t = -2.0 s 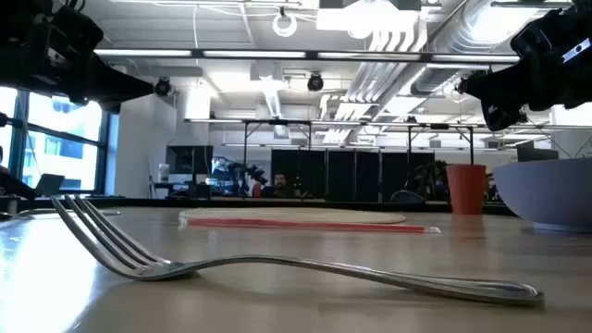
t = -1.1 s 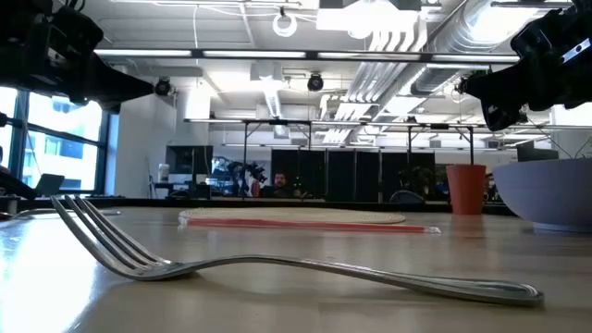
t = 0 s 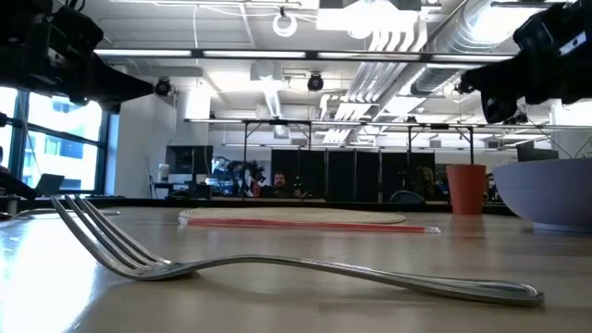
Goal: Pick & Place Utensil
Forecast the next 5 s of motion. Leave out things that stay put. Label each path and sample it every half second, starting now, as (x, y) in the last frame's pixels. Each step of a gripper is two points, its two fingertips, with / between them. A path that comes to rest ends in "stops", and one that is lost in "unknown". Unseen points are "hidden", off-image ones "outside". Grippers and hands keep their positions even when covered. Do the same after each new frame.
lavender bowl: (572, 192) (572, 192) (572, 192) (572, 192) (572, 192) (572, 192) (574, 192) (561, 185) (479, 165) (363, 160) (299, 178)
robot's right gripper: (463, 74)/(463, 75) (455, 67)/(455, 67) (446, 73)/(446, 73) (517, 90)/(518, 93) (512, 140)/(527, 141) (533, 177)/(546, 176) (536, 179)/(538, 179) (521, 166)/(522, 166) (459, 145)/(459, 145) (332, 143)/(332, 143) (299, 168)/(298, 168)

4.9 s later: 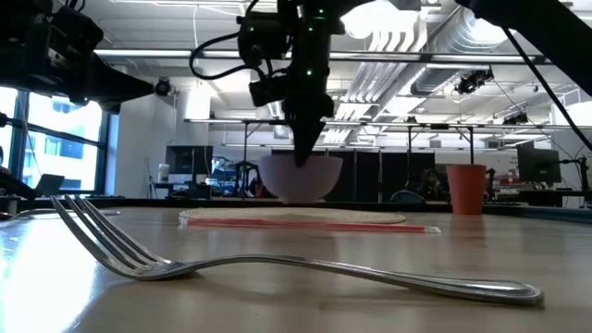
lavender bowl: (300, 178) (295, 181) (295, 186) stops
robot's right gripper: (299, 167)/(299, 167) (294, 171)/(294, 171) (297, 177)/(297, 176) (297, 177)/(296, 176) (297, 136)/(298, 135) (377, 110)/(385, 107) (442, 156)/(480, 149) (447, 174)/(489, 175) (447, 183)/(488, 181) (449, 179)/(489, 177) (444, 178)/(482, 178)

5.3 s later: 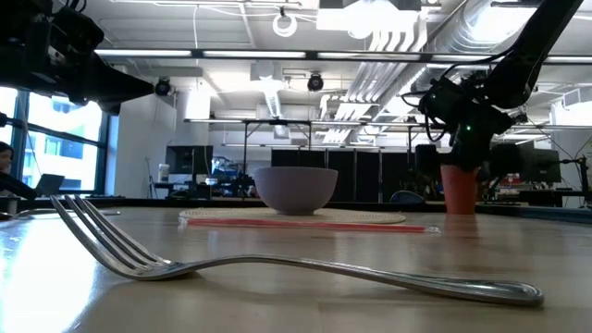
red cup: (460, 189) (460, 189) (460, 189) (461, 189) (461, 189) (460, 189) (461, 189) (463, 189) (461, 189) (451, 187) (412, 176)
robot's right gripper: (437, 181)/(474, 182) (436, 179)/(472, 185) (431, 195)/(462, 193) (455, 206)/(485, 200) (453, 198)/(484, 192) (443, 189)/(482, 184) (445, 178)/(484, 174) (445, 176)/(484, 173) (447, 176)/(481, 172) (432, 176)/(467, 170) (399, 159)/(431, 155)

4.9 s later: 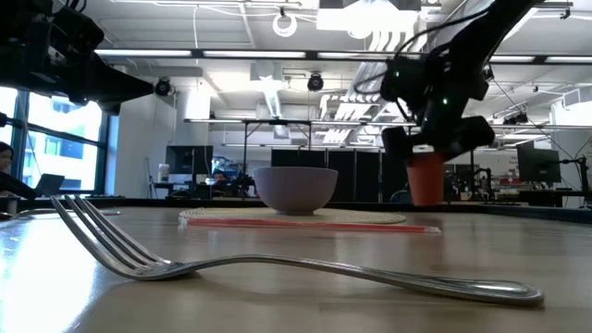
red cup: (426, 179) (359, 168) (345, 185) stops
red wrapped straw: (309, 226) (309, 226) (309, 226) (309, 226) (309, 226) (309, 226) (309, 226) (309, 226) (309, 226) (308, 226) (328, 226)
robot's right gripper: (409, 165)/(443, 161) (346, 154)/(371, 153) (334, 169)/(355, 167) (335, 171)/(356, 168) (334, 166)/(358, 163) (347, 131)/(371, 127) (335, 86)/(352, 98) (276, 150)/(295, 153) (246, 204)/(261, 200) (260, 226)/(263, 222) (275, 236)/(276, 235)

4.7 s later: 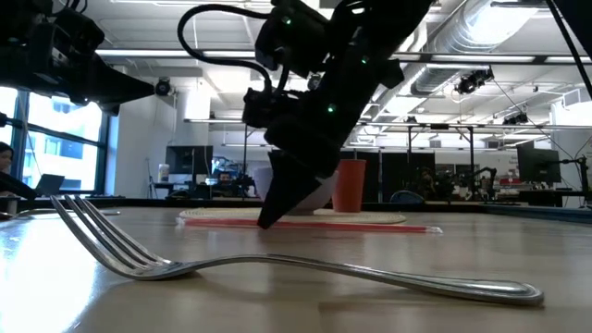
red wrapped straw: (308, 226) (341, 227) (367, 228) (368, 200) (363, 150) (330, 79) (342, 123) (337, 147) (327, 155) stops
robot's right gripper: (264, 231)/(267, 228) (292, 237)/(292, 237) (321, 225)/(321, 224) (326, 230)/(326, 230) (295, 107)/(295, 107) (320, 52)/(320, 52) (335, 103)/(335, 103) (333, 125)/(337, 125) (335, 88)/(342, 89) (300, 75)/(304, 81) (233, 130)/(237, 150)

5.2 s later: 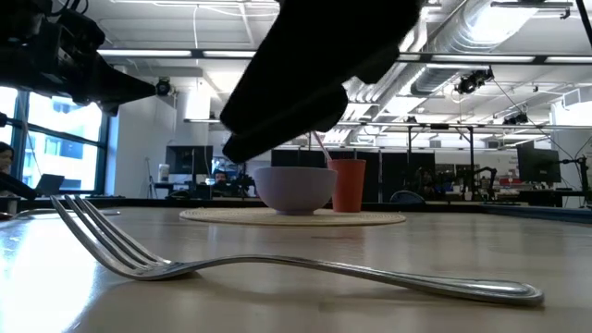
metal fork: (292, 262) (292, 262) (290, 262) (337, 245) (328, 240) (321, 239) (318, 239) (319, 237) (316, 224) (310, 199) (304, 175)
robot's right gripper: (226, 129)/(227, 156) (285, 235)/(271, 236) (305, 299)/(289, 286) (382, 266)/(378, 264) (365, 253)/(359, 248) (344, 252)/(340, 248) (332, 302)/(327, 294) (338, 307)/(336, 305) (293, 184)/(293, 184) (263, 129)/(264, 129) (289, 131)/(290, 131)

